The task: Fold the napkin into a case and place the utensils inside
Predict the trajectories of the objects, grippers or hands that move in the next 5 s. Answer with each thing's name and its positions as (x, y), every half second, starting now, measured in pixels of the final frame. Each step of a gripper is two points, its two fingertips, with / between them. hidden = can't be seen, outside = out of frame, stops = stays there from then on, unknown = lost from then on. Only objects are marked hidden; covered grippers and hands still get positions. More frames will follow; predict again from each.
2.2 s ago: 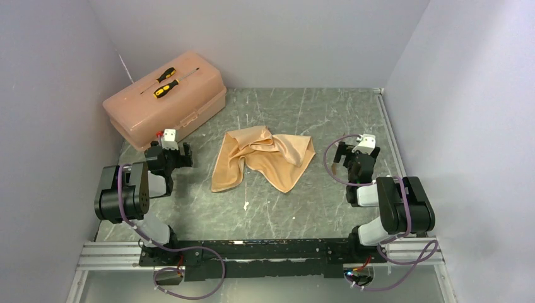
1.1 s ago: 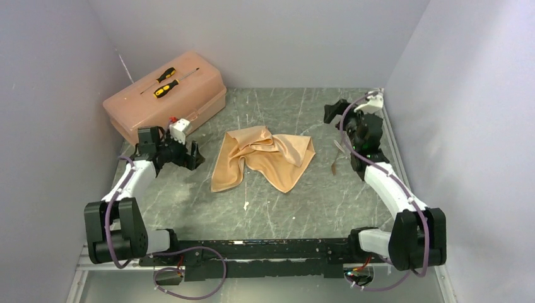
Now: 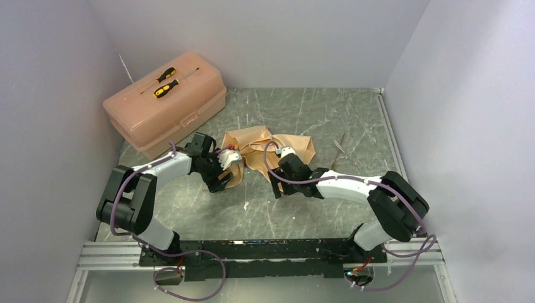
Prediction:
peach cloth napkin: (262, 157) (263, 150) (264, 143) (268, 130) (268, 99) (258, 101) (258, 137) (258, 172) stops
robot's left gripper: (217, 173)/(224, 189) (218, 175)/(218, 175) (219, 128)/(219, 128) (219, 103)/(219, 103) (222, 51)/(222, 51) (210, 141)/(210, 141) (203, 188)/(203, 188) (205, 188)/(210, 209) (214, 166)/(221, 182) (218, 156)/(227, 172) (225, 145)/(234, 161)
robot's right gripper: (274, 190)/(292, 184) (286, 185)/(286, 185) (297, 129)/(297, 129) (317, 97)/(317, 97) (320, 43)/(320, 43) (310, 141)/(310, 141) (316, 188)/(317, 188) (298, 171)/(318, 167) (292, 147)/(303, 147) (298, 139)/(305, 139) (299, 137)/(315, 138)

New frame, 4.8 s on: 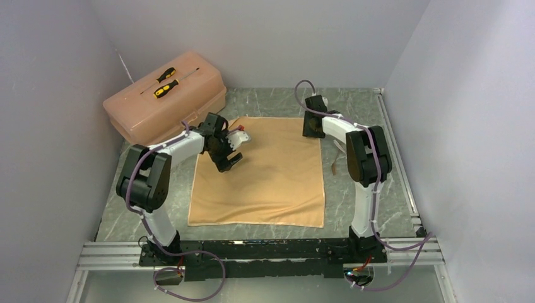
peach cloth napkin: (258, 172) (258, 172) (258, 172) (258, 172) (257, 171) (256, 169) (256, 168) (257, 168) (257, 162) (257, 158) (257, 157)
robot's left gripper: (221, 153)/(230, 169) (221, 149)/(230, 166) (199, 191)/(201, 209) (200, 203)/(201, 221) (203, 203)/(204, 211) (209, 195)/(208, 217) (212, 201)/(212, 203) (210, 210)/(210, 210) (214, 194)/(214, 194) (215, 166)/(216, 170) (213, 134)/(220, 149)
robot's right gripper: (307, 135)/(315, 136) (297, 159)/(319, 160) (305, 205)/(328, 207) (305, 207)/(319, 208) (313, 199)/(313, 199) (308, 180)/(308, 180) (310, 176)/(310, 176) (319, 190)/(319, 190) (310, 164)/(310, 164) (312, 146)/(312, 146) (302, 127)/(314, 128)

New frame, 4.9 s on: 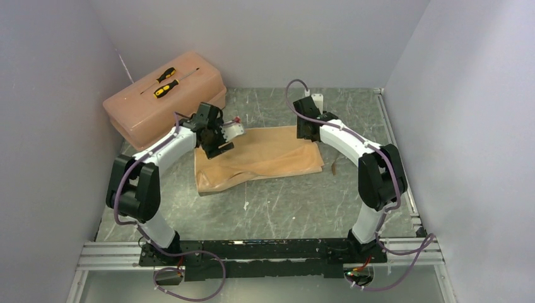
robot's left gripper: (211, 138)/(218, 154) (217, 138)/(224, 150) (221, 128)/(226, 141) (219, 116)/(220, 130) (218, 110)/(220, 127) (215, 150)/(219, 166) (221, 165)/(225, 180) (216, 170)/(219, 176) (214, 155)/(217, 162) (229, 161)/(235, 174) (235, 163)/(242, 176)
robot's right gripper: (305, 134)/(318, 135) (285, 135)/(292, 136) (283, 140)/(286, 141) (284, 140)/(287, 141) (282, 139)/(288, 140) (297, 136)/(315, 140) (315, 161)/(330, 166) (316, 162)/(328, 167) (318, 156)/(324, 158) (318, 139)/(319, 140) (318, 139)/(318, 139)

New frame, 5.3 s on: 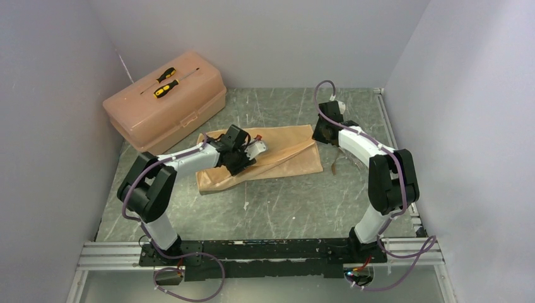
robot's left gripper: (234, 161)/(240, 171) (225, 160)/(228, 167) (217, 161)/(220, 168) (207, 158)/(207, 158) (207, 143)/(207, 143) (206, 134)/(206, 134) (207, 133)/(207, 133) (207, 133)/(207, 134) (207, 134)/(207, 134) (207, 134)/(207, 135) (216, 123)/(220, 132)
robot's right gripper: (317, 138)/(317, 138) (317, 135)/(317, 135) (317, 135)/(317, 135) (316, 135)/(316, 135) (310, 124)/(310, 124) (303, 125)/(314, 129) (310, 142)/(324, 149) (314, 157)/(323, 162) (314, 153)/(322, 157) (318, 161)/(319, 161) (323, 177)/(324, 177)

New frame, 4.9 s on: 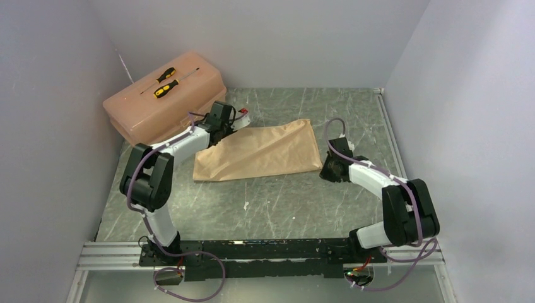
robot's left gripper: (211, 124)/(216, 132) (246, 134)/(250, 143) (242, 140)/(246, 148) (238, 147)/(241, 156) (253, 138)/(257, 147) (256, 152)/(259, 160) (260, 163)/(263, 173) (255, 164)/(258, 175) (252, 142)/(257, 151) (266, 149)/(270, 157) (249, 135)/(257, 151)
robot's right gripper: (323, 176)/(323, 176) (314, 148)/(317, 149) (307, 162)/(310, 163) (313, 176)/(316, 178) (307, 136)/(315, 140) (311, 165)/(315, 167) (314, 168)/(321, 171) (299, 140)/(306, 143) (307, 154)/(315, 157) (313, 164)/(322, 168) (316, 172)/(326, 177)

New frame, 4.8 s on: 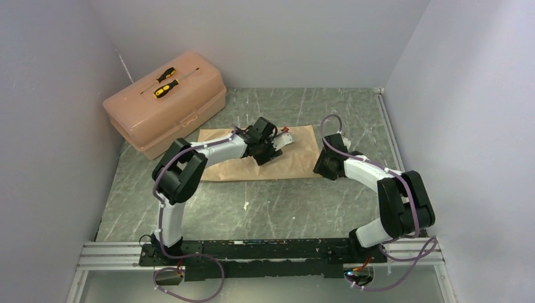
peach cloth napkin: (259, 154) (259, 154) (259, 154) (259, 155) (259, 155) (259, 155) (258, 156) (255, 157) (247, 157) (238, 158) (233, 158)
robot's left gripper: (261, 148)/(266, 160) (214, 145)/(223, 159) (204, 163)/(213, 176) (203, 159)/(212, 172) (196, 157)/(205, 171) (194, 157)/(203, 170) (190, 163)/(199, 176) (189, 162)/(199, 174) (177, 154)/(189, 163) (172, 156)/(185, 164) (172, 159)/(185, 166)
robot's right gripper: (316, 171)/(324, 175) (317, 170)/(329, 176) (319, 169)/(328, 176) (317, 168)/(325, 174) (320, 172)/(326, 177) (322, 174)/(322, 174) (329, 175)/(329, 175) (331, 173)/(331, 173) (266, 152)/(266, 152) (203, 172)/(203, 172) (197, 172)/(209, 170)

